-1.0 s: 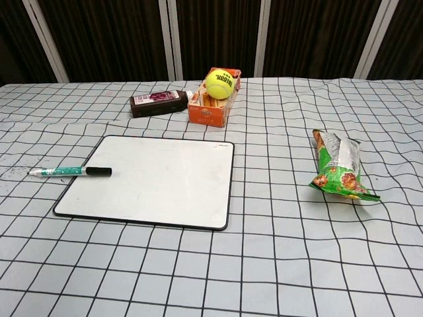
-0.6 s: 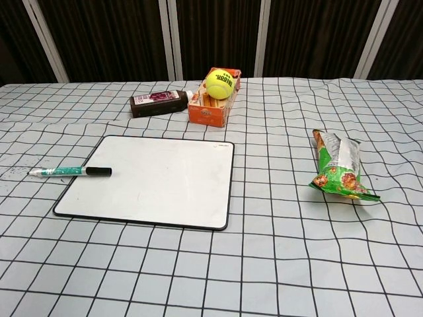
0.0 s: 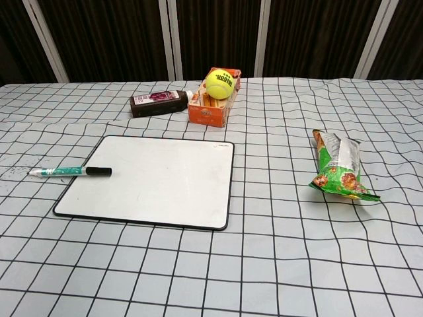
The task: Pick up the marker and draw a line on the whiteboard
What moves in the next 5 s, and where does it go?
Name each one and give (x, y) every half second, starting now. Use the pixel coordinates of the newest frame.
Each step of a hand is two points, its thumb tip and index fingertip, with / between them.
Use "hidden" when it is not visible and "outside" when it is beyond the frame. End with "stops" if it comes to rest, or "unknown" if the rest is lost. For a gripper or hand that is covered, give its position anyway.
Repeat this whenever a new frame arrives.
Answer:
green and white marker: (60, 172) (60, 172) (60, 172) (60, 172) (63, 170) (79, 157) (136, 126) (178, 126) (193, 138) (197, 146) (200, 159)
black marker cap: (99, 172) (99, 172) (99, 172) (99, 172) (101, 169) (112, 149) (156, 98) (196, 94) (212, 105) (219, 114) (226, 128)
left robot hand: outside (0, 142)/(0, 125) (56, 164)/(60, 149) (75, 175)/(79, 160) (82, 175)/(84, 162) (97, 160)/(98, 148) (151, 118)/(147, 108) (192, 116)/(187, 106) (207, 128)/(201, 117) (213, 136)/(207, 125) (218, 150)/(212, 138)

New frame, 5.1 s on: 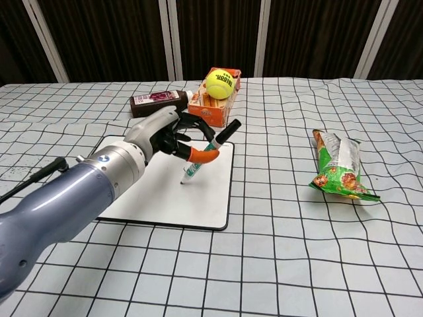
green and white marker: (200, 162) (199, 145) (181, 134) (201, 137) (208, 143) (201, 148) (173, 142) (135, 117) (89, 104) (46, 142) (40, 172)
black marker cap: (228, 131) (220, 108) (207, 108) (226, 108) (233, 113) (228, 120) (201, 118) (160, 94) (118, 89) (84, 139) (80, 164)
left robot hand: (219, 153)/(213, 141) (214, 133)/(208, 121) (199, 126)/(194, 115) (218, 128)/(212, 117) (225, 135)/(219, 123) (219, 139)/(213, 128) (192, 136)/(186, 124) (151, 111)/(146, 99) (107, 102)/(105, 91) (67, 150)/(69, 134) (54, 178)/(64, 141)

